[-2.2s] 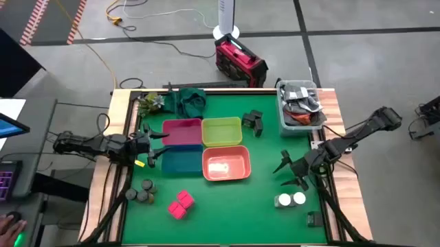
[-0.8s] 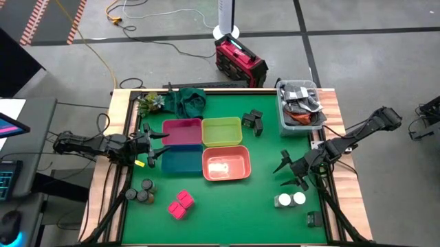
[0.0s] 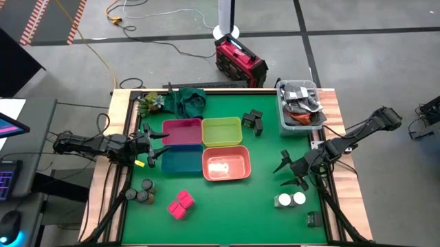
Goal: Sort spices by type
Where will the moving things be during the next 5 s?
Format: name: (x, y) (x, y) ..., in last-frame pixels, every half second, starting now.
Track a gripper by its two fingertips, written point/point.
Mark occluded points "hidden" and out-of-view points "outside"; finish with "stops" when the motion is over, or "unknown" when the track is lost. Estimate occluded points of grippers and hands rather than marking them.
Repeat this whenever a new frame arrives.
robot's left gripper: (170, 136)/(172, 147) (170, 136)/(172, 147) (170, 137)/(171, 146) (170, 136)/(171, 144) (170, 137)/(171, 145) (164, 133)/(163, 145) (168, 130)/(169, 141) (174, 132)/(175, 144) (174, 126)/(177, 137) stops
robot's right gripper: (280, 186)/(273, 173) (280, 186)/(273, 173) (279, 186)/(271, 172) (299, 172)/(289, 156) (297, 173)/(287, 157) (267, 152)/(267, 138) (252, 143)/(255, 129) (249, 140)/(254, 125) (251, 132)/(259, 120) (256, 128)/(266, 119) (254, 129)/(264, 121)

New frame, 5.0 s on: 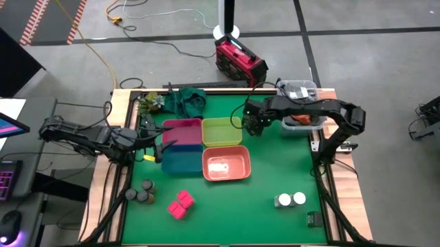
black-lidded square spice jar: (258, 128) (258, 128) (260, 130) (265, 135) (250, 135) (238, 133) (227, 131) (218, 129) stops
robot's left gripper: (175, 129)/(178, 141) (175, 130)/(178, 141) (174, 131)/(177, 142) (174, 131)/(177, 142) (177, 135)/(179, 146) (178, 138)/(178, 150) (177, 140)/(178, 151) stops
robot's right gripper: (254, 129)/(264, 121) (253, 132)/(262, 125) (257, 131)/(262, 127) (256, 141)/(260, 136) (234, 132)/(237, 125) (215, 128)/(216, 120) (209, 126)/(210, 118) (207, 128)/(207, 121) (212, 131)/(213, 122) (220, 122)/(221, 110) (241, 119)/(243, 108)

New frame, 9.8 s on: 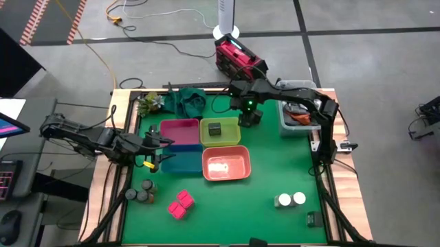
black-lidded square spice jar: (247, 119) (247, 119) (247, 119) (247, 119) (247, 119) (250, 122) (244, 123) (232, 127) (223, 133) (219, 135) (217, 135)
robot's right gripper: (242, 121)/(244, 111) (240, 122)/(242, 112) (245, 121)/(246, 110) (243, 123)/(244, 110) (244, 122)/(244, 112) (248, 125)/(248, 119) (245, 125)/(245, 119) (227, 129)/(226, 122) (219, 134)/(218, 127) (214, 140)/(212, 130) (218, 134)/(216, 123)

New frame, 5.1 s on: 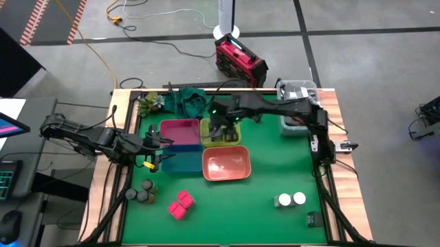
black-lidded square spice jar: (256, 116) (256, 116) (256, 116) (256, 116) (254, 116) (241, 118) (230, 127) (231, 127) (232, 127) (232, 128) (232, 131)
robot's left gripper: (175, 143)/(176, 155) (174, 143)/(175, 154) (173, 143)/(174, 154) (173, 143)/(174, 154) (173, 143)/(174, 154) (173, 141)/(175, 152) (174, 140)/(175, 152) (174, 140)/(175, 152) (174, 140)/(175, 152) (175, 140)/(177, 151) (195, 129)/(198, 140)
robot's right gripper: (224, 129)/(223, 117) (253, 110)/(258, 102) (254, 116)/(258, 108) (251, 121)/(256, 112) (256, 119)/(258, 114) (235, 121)/(236, 115) (227, 126)/(227, 120) (226, 125)/(226, 118) (226, 128)/(226, 122) (236, 127)/(235, 120) (234, 129)/(233, 122)

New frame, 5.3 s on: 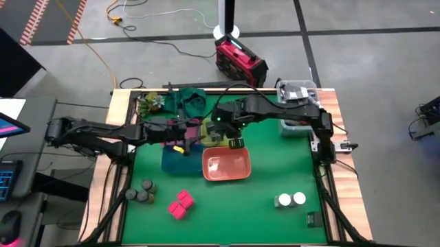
robot's left gripper: (204, 125)/(207, 136) (211, 124)/(213, 135) (210, 118)/(214, 129) (217, 122)/(220, 132) (216, 124)/(220, 134) (216, 125)/(219, 135) (214, 125)/(217, 135) (193, 124)/(196, 134) (184, 124)/(187, 135) stops
robot's right gripper: (226, 135)/(225, 127) (224, 134)/(223, 126) (220, 135)/(219, 127) (226, 136)/(225, 129) (226, 137)/(225, 130) (226, 138)/(225, 131) (234, 138)/(233, 130) (233, 126)/(232, 120) (227, 126)/(227, 119) (229, 129)/(228, 123) (227, 130)/(227, 119)

